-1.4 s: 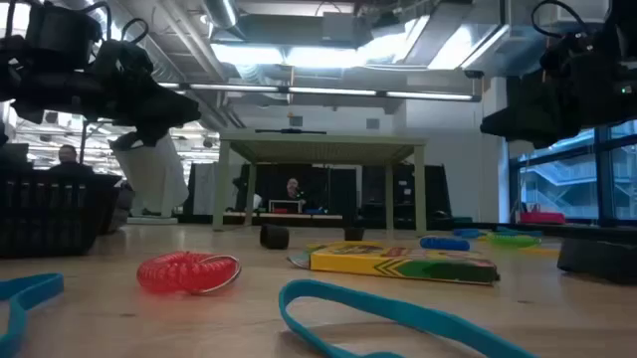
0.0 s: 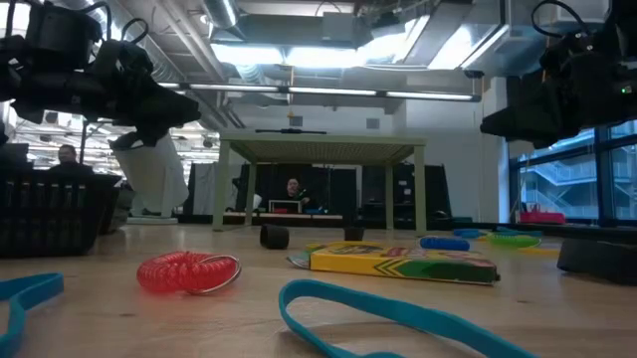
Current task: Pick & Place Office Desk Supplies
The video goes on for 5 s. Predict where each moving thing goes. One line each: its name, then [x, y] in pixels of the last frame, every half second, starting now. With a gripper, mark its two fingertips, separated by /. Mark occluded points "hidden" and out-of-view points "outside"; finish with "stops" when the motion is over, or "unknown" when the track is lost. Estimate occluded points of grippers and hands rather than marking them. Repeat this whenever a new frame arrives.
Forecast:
robot's right gripper: [483, 123]/[481, 129] [483, 123]/[481, 129] [483, 123]/[481, 129] [483, 123]/[481, 129] [483, 123]/[481, 129] [483, 123]/[481, 129] [480, 107]/[479, 119] [479, 96]/[478, 111] [475, 103]/[478, 116] [459, 101]/[465, 110] [462, 158]/[476, 167]

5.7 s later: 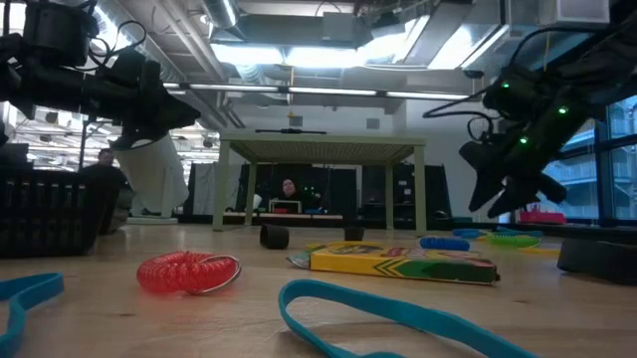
small blue rubber band: [468, 234] [468, 234] [468, 234] [469, 219] [445, 169] [382, 98] [337, 43] [321, 24] stops
robot's left gripper: [195, 122]/[200, 116] [195, 123]/[200, 116] [192, 124]/[198, 118] [192, 124]/[198, 118] [199, 99]/[203, 91] [195, 33]/[188, 23] [222, 33]/[220, 18] [285, 46]/[286, 35] [326, 32]/[325, 21] [327, 27]/[325, 18] [326, 21]/[326, 20]
robot's right gripper: [469, 210]/[487, 216] [458, 223]/[471, 224] [458, 238]/[466, 237] [464, 234]/[465, 234] [444, 165]/[445, 164] [369, 86]/[369, 87] [328, 42]/[328, 43] [321, 4]/[320, 6] stops

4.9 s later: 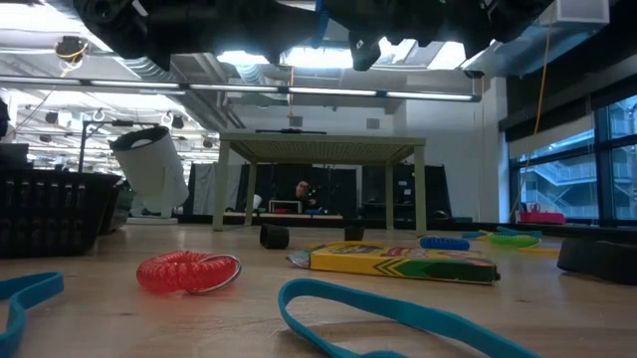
small blue rubber band: [320, 21] [328, 31] [267, 109] [166, 143] hidden hidden hidden hidden hidden hidden hidden
robot's left gripper: [326, 21]/[326, 20] [326, 41]/[326, 40] [257, 123]/[258, 123] [118, 164]/[119, 163] [89, 183]/[94, 183] [120, 168]/[128, 166] [210, 102]/[214, 95] stops
robot's right gripper: [322, 4]/[321, 6] [335, 12]/[329, 32] [377, 63]/[378, 78] [392, 100]/[396, 106] [407, 117]/[412, 120] [448, 129]/[459, 131] [479, 199]/[492, 199] [488, 217]/[499, 217] [499, 234]/[507, 232] [499, 233]/[505, 232] [493, 236]/[499, 235]

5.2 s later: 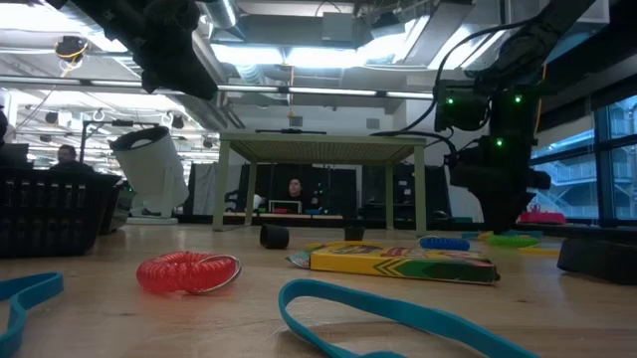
teal rubber band: [492, 235] [492, 230] [492, 223] [507, 185] [531, 158] hidden hidden hidden hidden hidden hidden
yellow rubber band: [493, 236] [492, 233] [494, 230] [494, 217] [514, 221] [521, 228] [525, 234] [530, 241] stops
robot's left gripper: [214, 98]/[217, 92] [214, 98]/[216, 92] [214, 98]/[217, 92] [214, 98]/[217, 92] [214, 98]/[217, 92] [219, 93]/[222, 88] [274, 46]/[272, 42] outside outside outside outside
robot's right gripper: [492, 238]/[501, 237] [497, 238]/[501, 237] [503, 218]/[503, 218] [523, 181]/[523, 181] [537, 155]/[536, 154] [481, 110]/[481, 109] [377, 61]/[377, 62] [337, 14]/[337, 15] outside outside outside

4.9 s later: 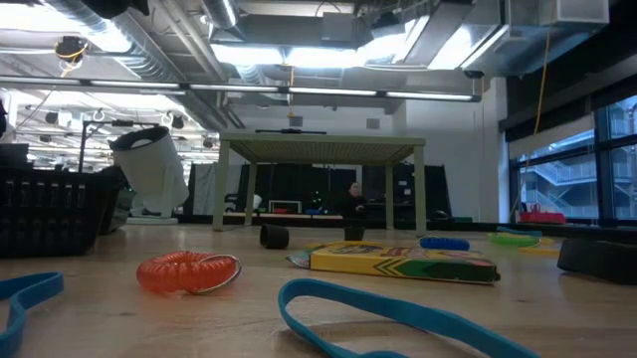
teal rubber band: hidden hidden hidden hidden hidden hidden hidden hidden hidden [38, 142] [36, 183]
robot's left gripper: outside outside outside outside outside outside outside [285, 78]/[285, 78] [149, 130]/[149, 129] [77, 153]/[76, 151] [103, 161]/[94, 153]
robot's right gripper: outside outside outside outside outside outside outside [362, 6]/[362, 27] [378, 31]/[378, 45] [383, 11]/[384, 30] outside/[393, 12]

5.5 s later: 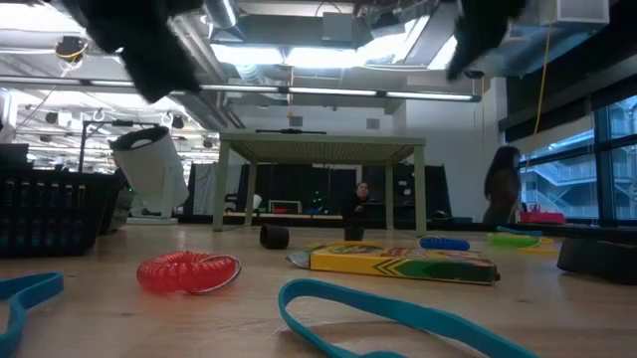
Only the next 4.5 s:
yellow rubber band: [530, 241] [530, 241] [530, 241] [532, 243] [532, 243] [509, 231] [426, 190] [352, 117] [345, 75] [362, 42]
robot's left gripper: [202, 83]/[195, 66] [240, 40]/[233, 25] [247, 48]/[242, 38] [249, 50]/[244, 41] [248, 50]/[244, 41] [249, 53]/[245, 45] [256, 56]/[256, 52] [300, 34]/[299, 30] [334, 9]/outside [337, 14]/[342, 2]
robot's right gripper: [453, 75]/[451, 84] [517, 202]/[521, 198] [535, 240]/[543, 235] [535, 247]/[542, 244] [536, 247]/[538, 247] [501, 223]/[501, 223] [435, 141]/[435, 141] [386, 69]/[386, 69] outside outside

